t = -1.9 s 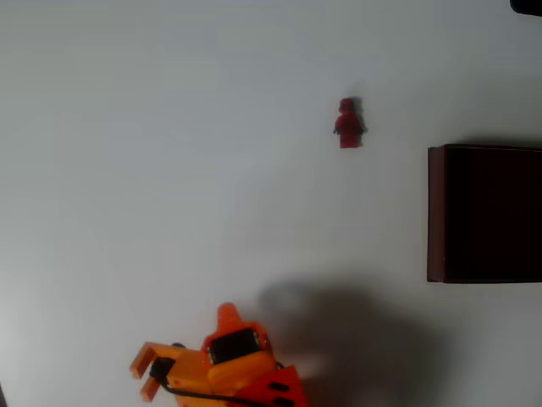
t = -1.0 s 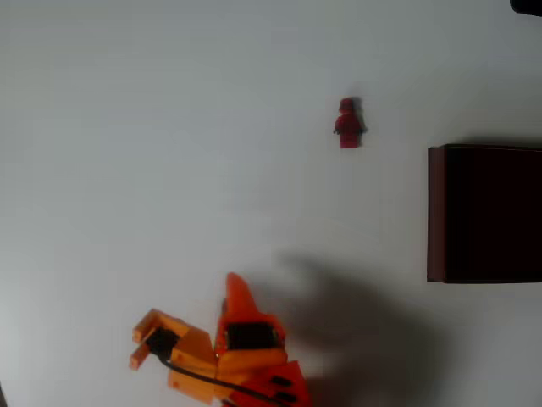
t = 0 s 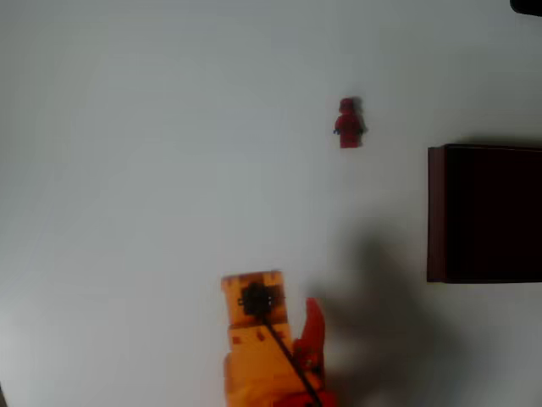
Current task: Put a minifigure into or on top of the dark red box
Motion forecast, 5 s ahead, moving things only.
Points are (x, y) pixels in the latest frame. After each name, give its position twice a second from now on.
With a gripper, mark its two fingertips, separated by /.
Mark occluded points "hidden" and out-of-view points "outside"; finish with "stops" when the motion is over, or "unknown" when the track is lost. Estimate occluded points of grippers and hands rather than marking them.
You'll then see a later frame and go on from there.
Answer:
gripper: (258, 309)/(302, 302) (268, 291)/(318, 292) (300, 265)/(349, 269) (328, 232)/(375, 241) (329, 203)/(372, 210) (323, 177)/(366, 177) (335, 158)/(376, 154) (327, 158)/(366, 156) (326, 155)/(364, 155) (324, 145)/(362, 145) (332, 142)/(368, 141)

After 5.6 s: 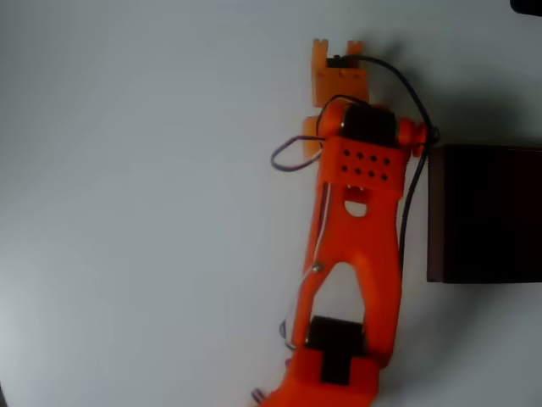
gripper: (327, 146)/(346, 145) (328, 142)/(339, 142) (331, 153)/(341, 152) (388, 169)/(398, 167) (483, 226)/(493, 225) (504, 241)/(535, 238) (476, 232)/(513, 219) (352, 276)/(380, 245) (241, 307)/(242, 299) (211, 322)/(211, 322) (213, 316)/(213, 316)

